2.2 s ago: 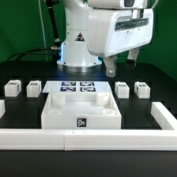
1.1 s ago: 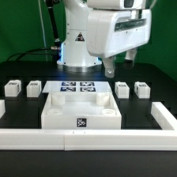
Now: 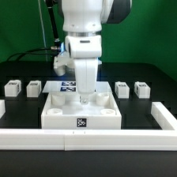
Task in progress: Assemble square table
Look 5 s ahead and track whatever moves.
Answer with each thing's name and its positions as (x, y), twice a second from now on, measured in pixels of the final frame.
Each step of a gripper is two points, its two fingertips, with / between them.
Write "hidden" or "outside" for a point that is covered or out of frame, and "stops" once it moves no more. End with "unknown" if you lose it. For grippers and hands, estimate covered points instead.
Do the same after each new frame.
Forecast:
white square tabletop: (81, 110) (81, 110) (82, 111) (90, 113) (104, 114) (119, 116) (125, 117) stops
gripper: (83, 103)/(81, 93) (77, 105)/(76, 94) (77, 101)/(76, 98) (76, 100)/(76, 99) (80, 100)/(80, 99) (109, 105)/(109, 104) (114, 107)/(113, 106) (114, 110)/(112, 102) (115, 112)/(111, 101) (116, 103)/(114, 94) (127, 85)/(138, 79)

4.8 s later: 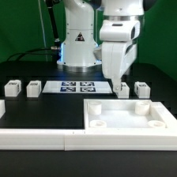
white table leg with tags: (142, 90) (142, 90) (142, 90) (142, 90) (142, 90) (142, 90) (142, 90) (143, 90) (145, 90) (144, 89) (139, 77)
gripper: (117, 92)/(121, 83) (141, 83)/(158, 78) (144, 82)/(168, 80) (144, 82)/(168, 80) (135, 81)/(159, 81) (134, 81)/(157, 82) (135, 83)/(157, 86) (135, 86)/(157, 90) (140, 88)/(150, 90) (140, 88)/(150, 89) (134, 73)/(145, 74)

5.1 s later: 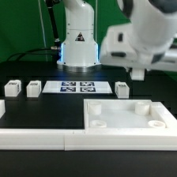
white table leg with tags: (137, 73) (133, 65) (149, 64) (156, 66) (161, 66) (162, 72) (159, 81) (159, 87) (159, 93) (159, 99) (160, 103)
gripper: (130, 68)/(141, 69) (128, 65)/(140, 65) (143, 63)/(157, 63) (150, 66)/(164, 65) (156, 62)/(173, 59) (145, 73)/(161, 72) (150, 77)/(166, 75) (150, 83)/(166, 82) (150, 87)/(165, 86) (150, 93)/(164, 92) (152, 99)/(166, 98)

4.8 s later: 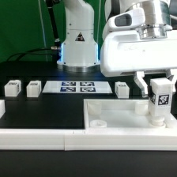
white table leg with tags: (160, 101) (159, 106) (158, 106) (158, 106) (158, 106) (158, 106) (158, 106) (158, 106) (158, 106) (159, 107) (160, 107)
gripper: (152, 95)/(167, 94) (150, 103)/(165, 102) (148, 103)/(168, 102) (142, 104)/(174, 102) (142, 104)/(174, 102) (143, 99)/outside (145, 102)/outside (146, 105)/(174, 103) (150, 104)/(167, 104) (148, 102)/(163, 105) (150, 102)/(156, 107)

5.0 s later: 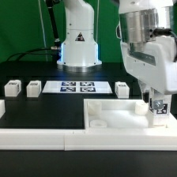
gripper: (150, 102)/(156, 107) (151, 100)/(175, 107) (146, 102)/outside (147, 103)/outside (151, 103)/(167, 105) (152, 103)/(161, 106) (152, 102)/(161, 108) (146, 102)/outside (144, 109)/(173, 104) (151, 107)/(167, 106) (148, 105)/(163, 108)

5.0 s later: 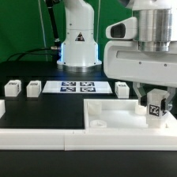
white square tabletop: (126, 117) (126, 117) (126, 117) (126, 117) (126, 117) (126, 117) (124, 117) (123, 116) (124, 115) (125, 113) (125, 115)
white table leg with tags: (157, 109) (159, 109) (159, 109) (159, 109) (158, 109) (158, 109) (154, 109) (153, 109) (157, 109) stops
gripper: (148, 105)/(163, 108) (149, 104)/(159, 109) (151, 103)/(155, 108) (143, 99)/(172, 108) (136, 102)/(171, 106) (136, 104)/(171, 104) (146, 104)/(162, 105) (147, 102)/(161, 105) (158, 103)/(164, 109) (165, 103)/(163, 110) (165, 101)/(163, 113)

